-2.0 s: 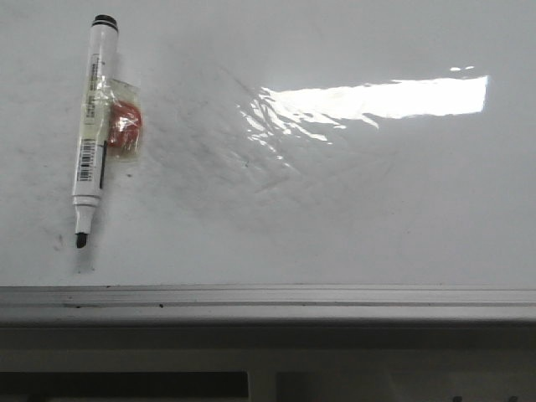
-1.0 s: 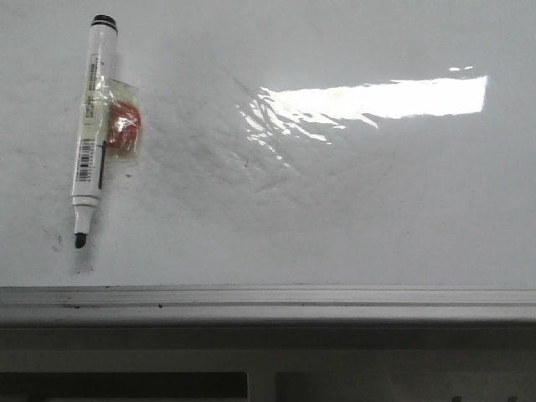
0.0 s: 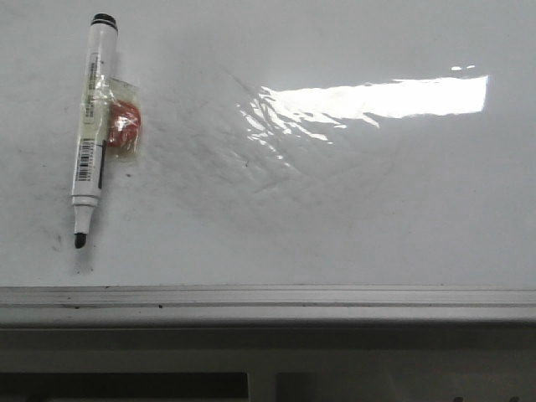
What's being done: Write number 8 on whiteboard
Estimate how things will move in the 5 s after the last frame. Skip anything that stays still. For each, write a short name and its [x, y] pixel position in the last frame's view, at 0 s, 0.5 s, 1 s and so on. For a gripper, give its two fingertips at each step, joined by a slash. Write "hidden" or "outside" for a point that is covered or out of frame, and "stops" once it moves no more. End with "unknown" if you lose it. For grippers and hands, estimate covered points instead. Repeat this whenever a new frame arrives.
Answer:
white marker with taped red magnet: [96, 128] [96, 128] [96, 128] [96, 128] [96, 128] [115, 123] [162, 111] [186, 116] [207, 135] [231, 52] [243, 7]
left gripper: outside outside outside [55, 114]/[25, 117] [97, 146]/[63, 145] [133, 175]/[108, 166] [156, 182]/[137, 160] [175, 188]/[156, 156] [184, 193]/[154, 145] outside outside
right gripper: outside outside outside outside outside outside outside [196, 42]/[278, 49] [196, 66]/[250, 66] outside outside

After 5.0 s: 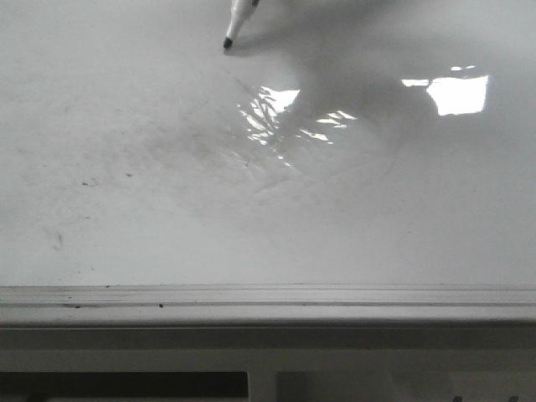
white marker with taped red magnet: [243, 7] [308, 17] [262, 8] [211, 10] [152, 34] [123, 61] [112, 74] [84, 109] [95, 129] [101, 142] [100, 144]
left gripper: outside outside outside outside [89, 96]/[52, 63] [155, 121]/[116, 88] [133, 120]/[109, 102] [106, 138]/[81, 124] [119, 156]/[56, 103] [111, 132]/[47, 96] [85, 80]/[54, 104]

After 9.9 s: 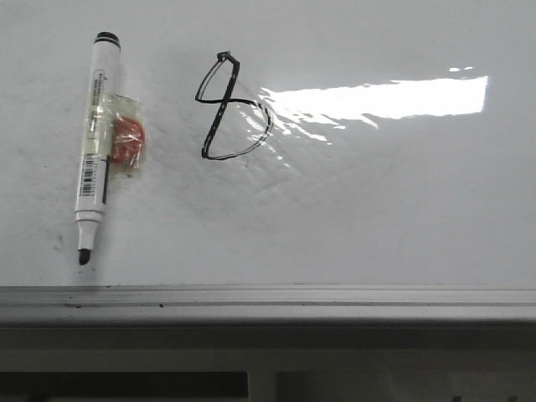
black whiteboard eraser: hidden hidden hidden hidden hidden hidden hidden [203, 12] [349, 16] hidden hidden

